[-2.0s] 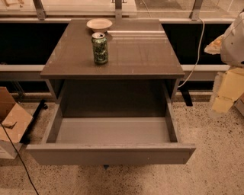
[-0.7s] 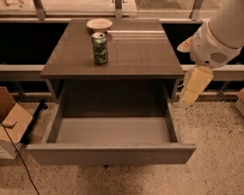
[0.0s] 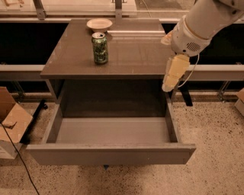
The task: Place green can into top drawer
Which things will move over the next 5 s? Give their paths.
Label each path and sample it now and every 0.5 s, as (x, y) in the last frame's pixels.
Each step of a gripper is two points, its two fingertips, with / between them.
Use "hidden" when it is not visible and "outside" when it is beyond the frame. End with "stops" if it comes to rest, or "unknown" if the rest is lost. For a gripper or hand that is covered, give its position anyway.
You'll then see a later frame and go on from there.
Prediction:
robot gripper with yellow fingers: (166, 90)/(162, 41) (162, 84)/(159, 39) (155, 80)/(154, 37) (146, 77)/(147, 35) (136, 74)/(140, 32) (128, 72)/(129, 33) (119, 70)/(119, 34) (112, 68)/(111, 34) (108, 66)/(108, 32) (101, 64)/(100, 31) (96, 61)/(96, 31)

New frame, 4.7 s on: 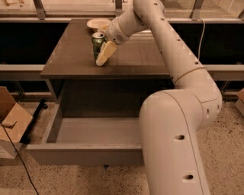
green can: (100, 48) (98, 49) (96, 50) (103, 46) (116, 47) (129, 54) (136, 72) (140, 90) (138, 100) (136, 108) (136, 113)
robot gripper with yellow fingers: (99, 64)/(98, 30) (94, 59)/(95, 32) (90, 54)/(92, 34) (97, 51)/(100, 30) (109, 51)/(113, 29) (121, 58)/(126, 36) (127, 76)/(133, 55) (130, 93)/(137, 73) (129, 103)/(136, 84) (128, 110)/(135, 93) (128, 117)/(135, 99)

